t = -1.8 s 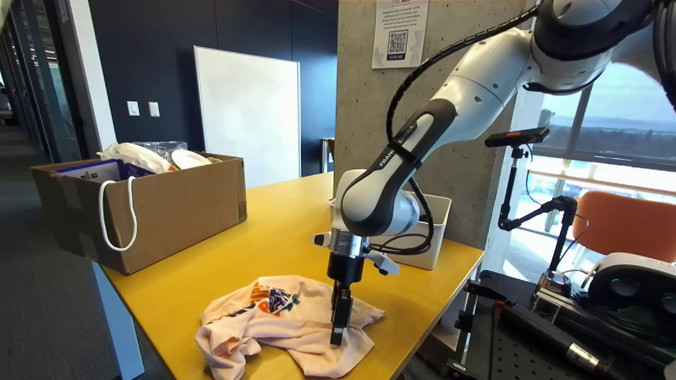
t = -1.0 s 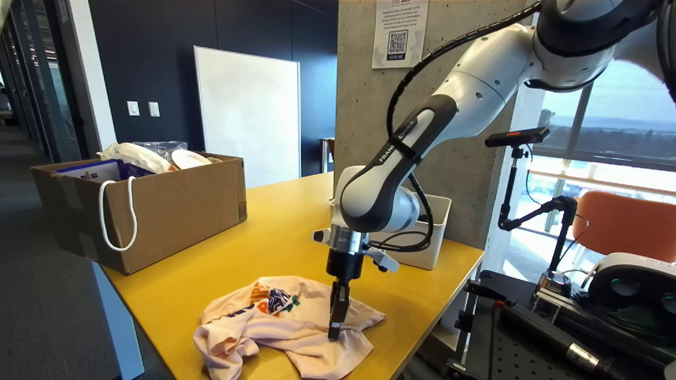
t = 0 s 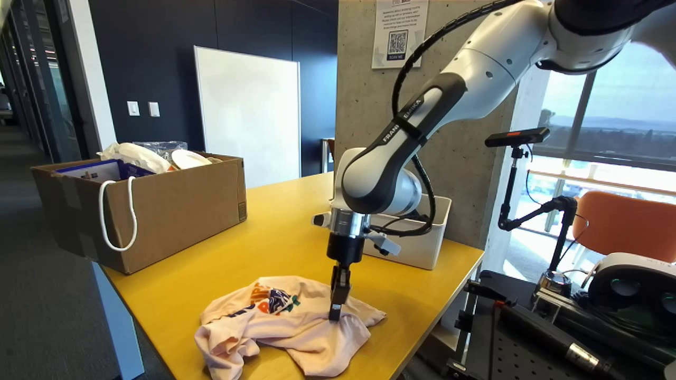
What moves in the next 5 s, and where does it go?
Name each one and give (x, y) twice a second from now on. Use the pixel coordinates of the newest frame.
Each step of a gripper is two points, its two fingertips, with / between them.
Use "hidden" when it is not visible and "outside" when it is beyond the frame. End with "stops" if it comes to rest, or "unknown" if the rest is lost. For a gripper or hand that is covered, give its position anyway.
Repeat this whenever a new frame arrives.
gripper: (334, 319)/(334, 319) (316, 322)/(316, 323) (291, 342)/(291, 342) (274, 347)/(274, 348) (255, 367)/(256, 373) (285, 331)/(287, 357) (338, 293)/(342, 322) (353, 295)/(356, 323) (353, 306)/(356, 334) (353, 306)/(355, 332) (369, 304)/(372, 328)

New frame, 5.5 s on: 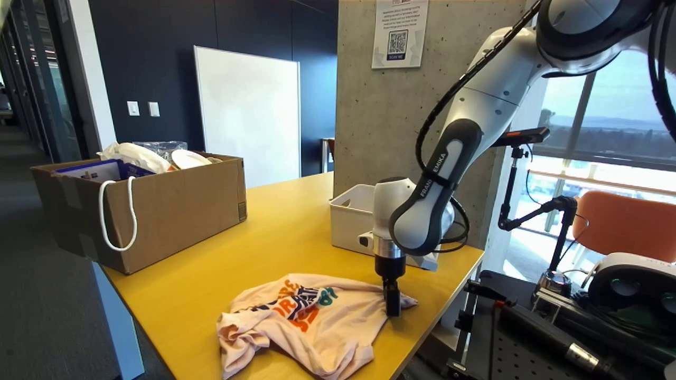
pink printed t-shirt: (311, 321) (322, 318) (333, 316) stops
gripper: (388, 302)/(391, 323) (404, 298)/(408, 319) (386, 267)/(386, 286) (341, 245)/(336, 266) (304, 265)/(297, 291) (287, 283)/(279, 311) (276, 292)/(268, 322) (264, 283)/(256, 314) (263, 292)/(255, 323) (259, 306)/(255, 326) (262, 317)/(262, 318)

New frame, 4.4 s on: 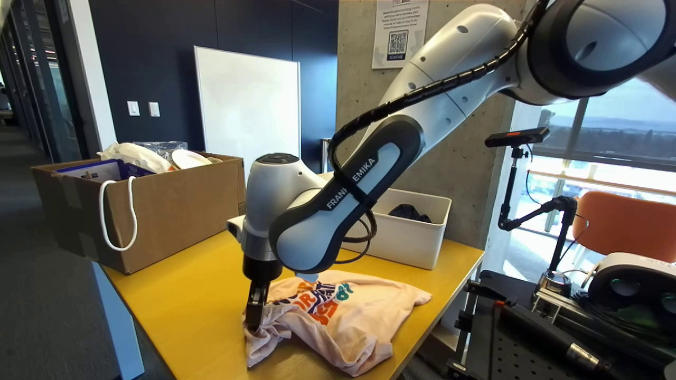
pink printed t-shirt: (333, 316) (333, 316) (333, 316) (329, 319) (324, 323) (321, 326) stops
gripper: (260, 303)/(255, 327) (261, 315)/(260, 320) (262, 310)/(262, 310) (250, 304)/(250, 305) (244, 325)/(244, 326) (255, 324)/(252, 346) (287, 275)/(281, 304) (291, 262)/(284, 287) (283, 261)/(275, 284) (278, 268)/(270, 292) (276, 271)/(269, 294)

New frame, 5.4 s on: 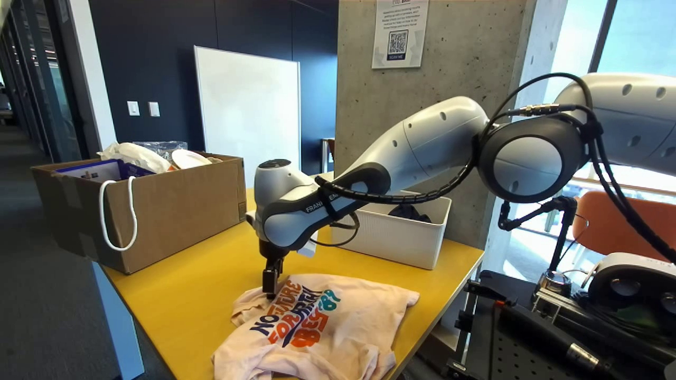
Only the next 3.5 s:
pink printed t-shirt: (317, 329) (322, 324) (328, 316) (337, 308) (342, 304) stops
gripper: (279, 273)/(273, 296) (289, 267)/(283, 289) (303, 259)/(297, 279) (319, 256)/(313, 274) (319, 240)/(313, 258) (314, 220)/(306, 237) (313, 225)/(303, 240) (346, 243)/(327, 258)

